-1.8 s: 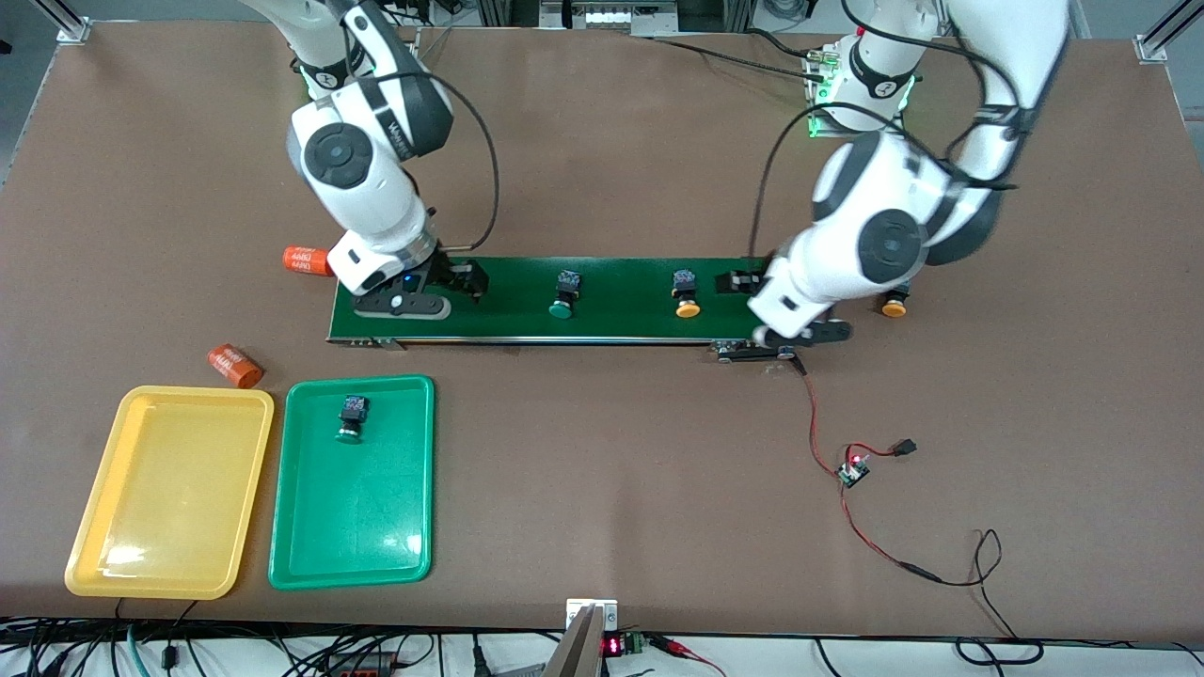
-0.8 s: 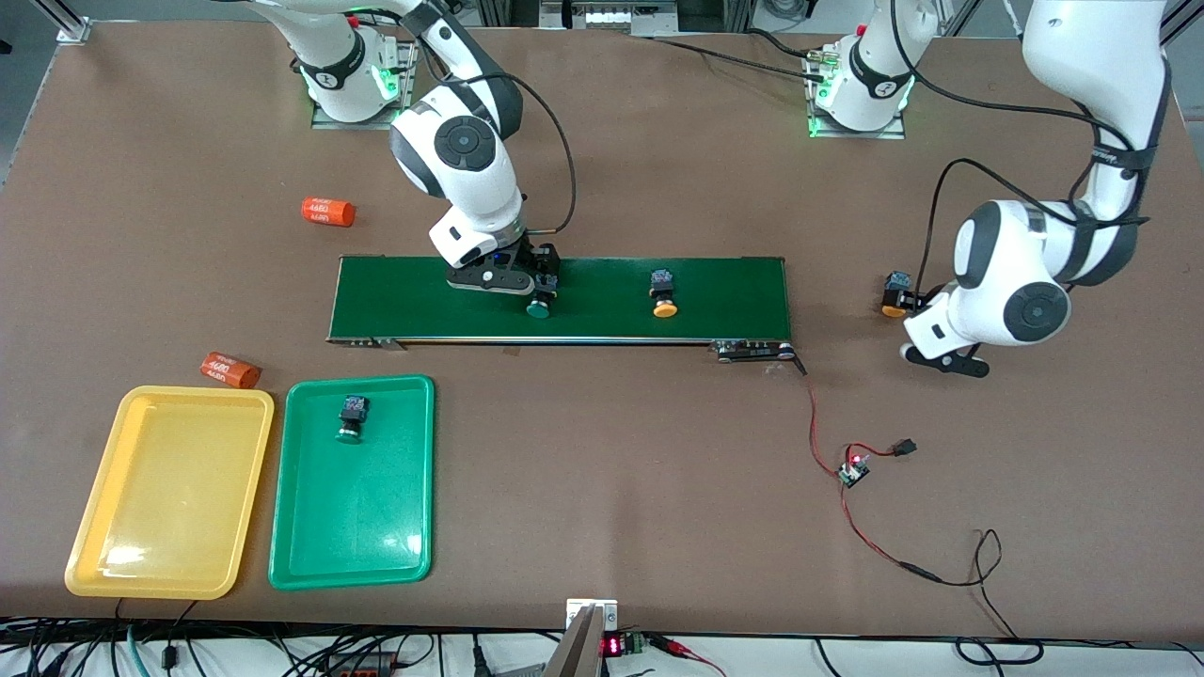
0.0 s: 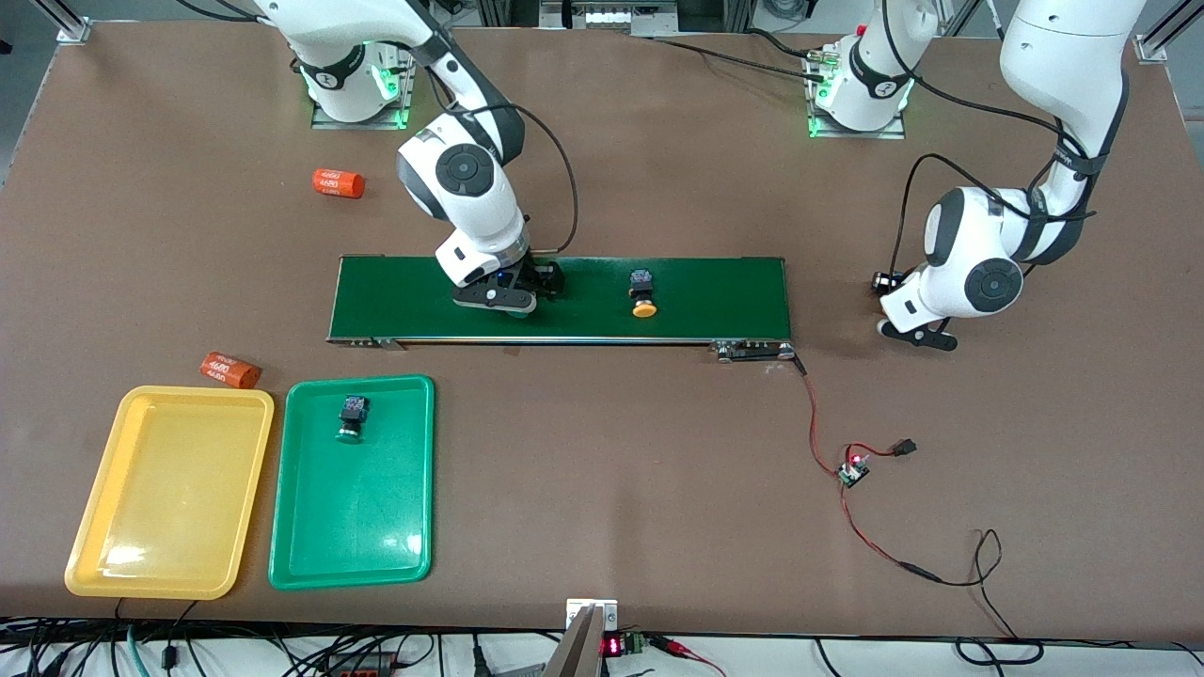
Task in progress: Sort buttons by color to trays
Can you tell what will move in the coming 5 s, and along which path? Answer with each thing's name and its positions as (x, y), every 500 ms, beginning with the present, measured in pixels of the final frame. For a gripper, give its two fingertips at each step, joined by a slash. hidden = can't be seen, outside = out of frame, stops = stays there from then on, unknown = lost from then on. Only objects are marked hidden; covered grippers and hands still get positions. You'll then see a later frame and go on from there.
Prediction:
green push button: (521, 295) hidden hidden hidden hidden (360, 412) (375, 416) stops
yellow push button: (641, 293) (631, 293) (620, 293) (608, 293) (596, 293) (585, 293) (572, 293) (561, 293) (549, 293) (536, 293) (524, 293)
yellow push button: (890, 293) (889, 296) (786, 303) hidden hidden (707, 297) (695, 297) (684, 297) (671, 297) (660, 297) (648, 297)
orange cylinder: (337, 182) (343, 168) (346, 158) stops
robot's left gripper: (877, 287)/(907, 293) (889, 290)/(911, 295) (772, 292)/(795, 296) (718, 284)/(745, 286) (719, 282)/(771, 287) (887, 268)/(953, 271) (1013, 251)/(1086, 249) (1003, 244)/(1078, 245) (1014, 238)/(1092, 240) stops
robot's right gripper: (499, 292)/(548, 297) (504, 309)/(525, 313) (451, 336)/(470, 339) (311, 385)/(330, 385) (309, 424)/(328, 424) (356, 427)/(374, 426) (358, 426)/(387, 426) (339, 423)/(391, 422) (346, 366)/(398, 375) (434, 310)/(486, 315) (445, 305)/(498, 307)

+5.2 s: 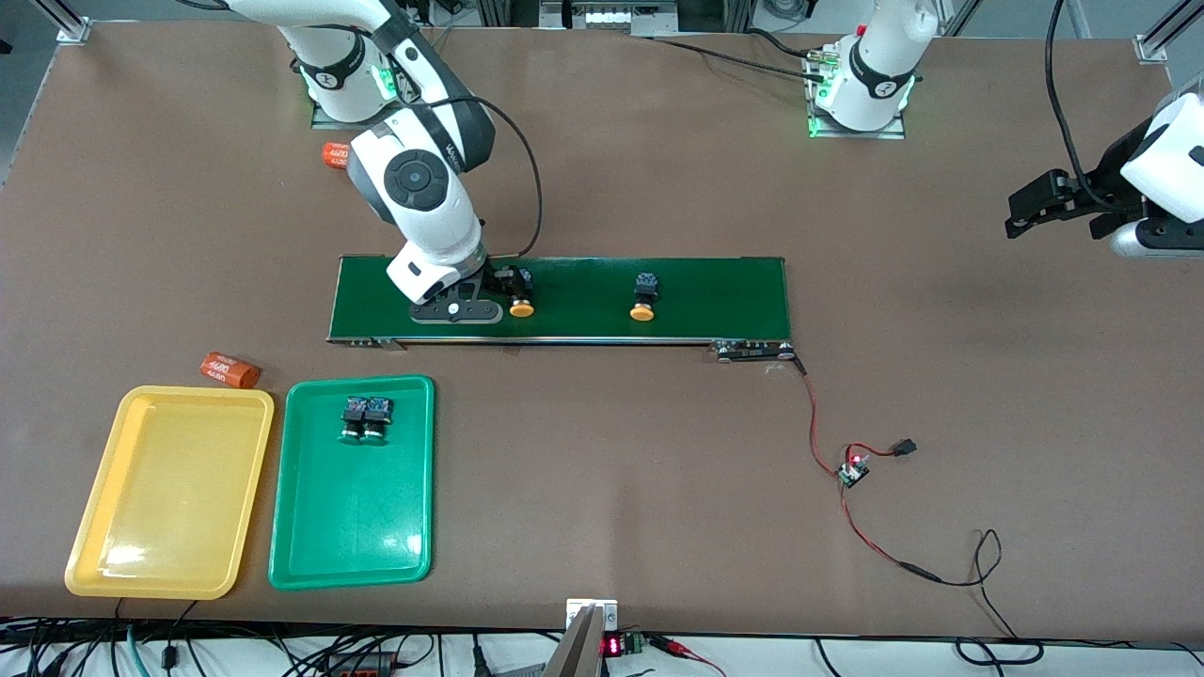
yellow push button: (519, 293) (512, 292) hidden hidden (275, 355) (219, 379) (169, 426) (166, 434) stops
yellow push button: (643, 297) (631, 297) (618, 297) (607, 297) (595, 297) (583, 297) (572, 297) (558, 297) (547, 297) (535, 297) (524, 297)
robot's right gripper: (455, 301)/(507, 301) (472, 296)/(523, 295) (484, 300)/(517, 299) (471, 311)/(492, 311) (321, 350)/(346, 349) (188, 384)/(212, 380) (160, 440)/(185, 435) (150, 449)/(176, 444) (144, 447)/(202, 436) (234, 384)/(290, 383) (349, 318)/(404, 320)

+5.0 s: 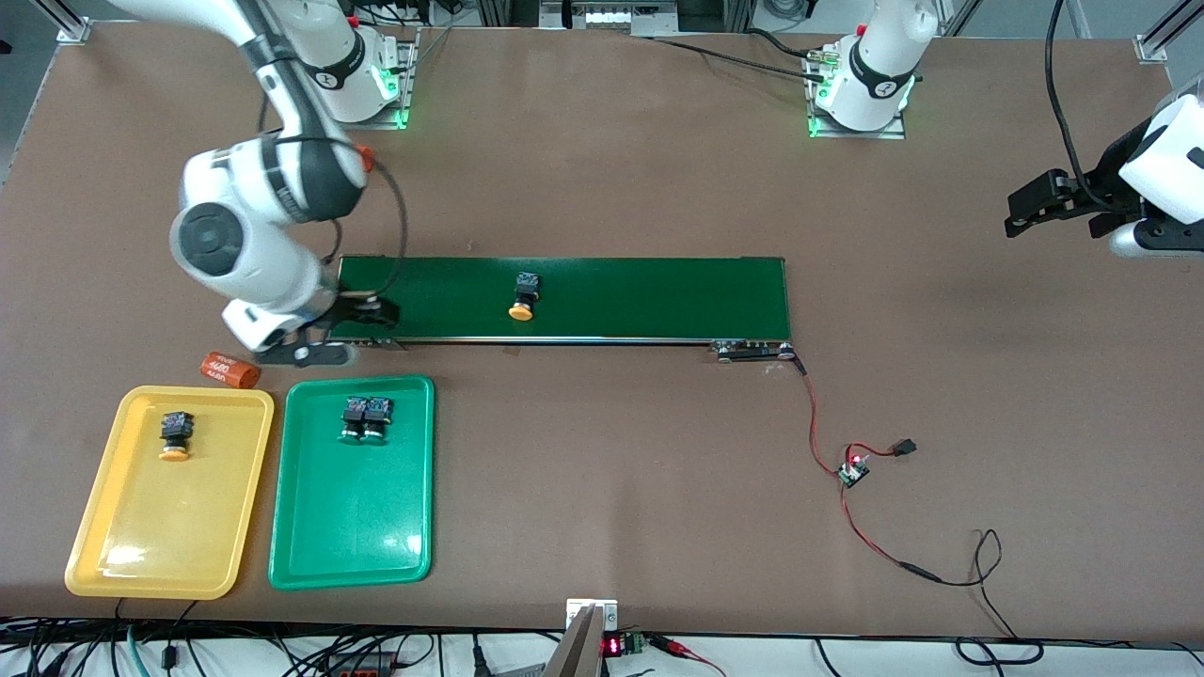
yellow push button: (525, 297) (511, 297) (498, 297) (488, 297) (478, 300) (456, 306) (360, 342) (274, 391) (207, 425) (214, 431) (221, 437)
robot's right gripper: (336, 323)/(391, 324) (420, 290)/(475, 289) (445, 292)/(498, 295) (456, 304)/(506, 310) (462, 301)/(498, 305) (447, 312)/(467, 314) (350, 351)/(371, 351) (270, 401)/(289, 400) (196, 440)/(216, 438) (198, 449)/(224, 447) (166, 445)/(225, 441)

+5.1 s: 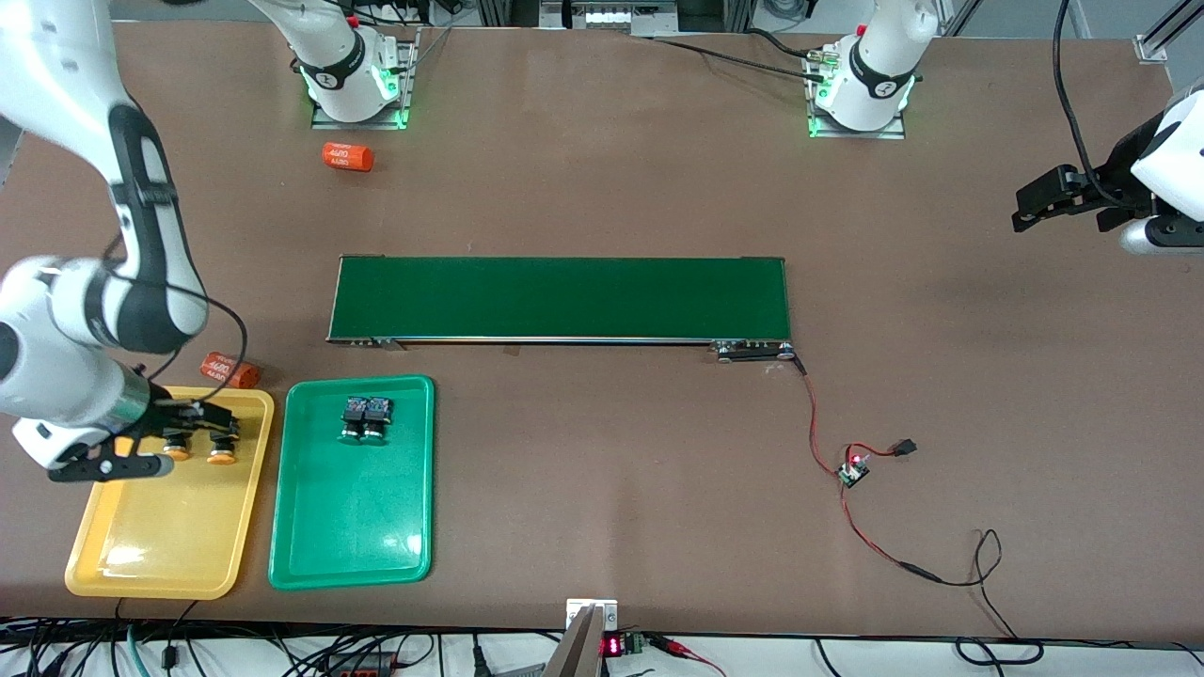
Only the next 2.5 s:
robot's right gripper: (161, 429)/(222, 427) (79, 300)/(152, 302) (49, 180)/(128, 184) (64, 190)/(140, 193) stops

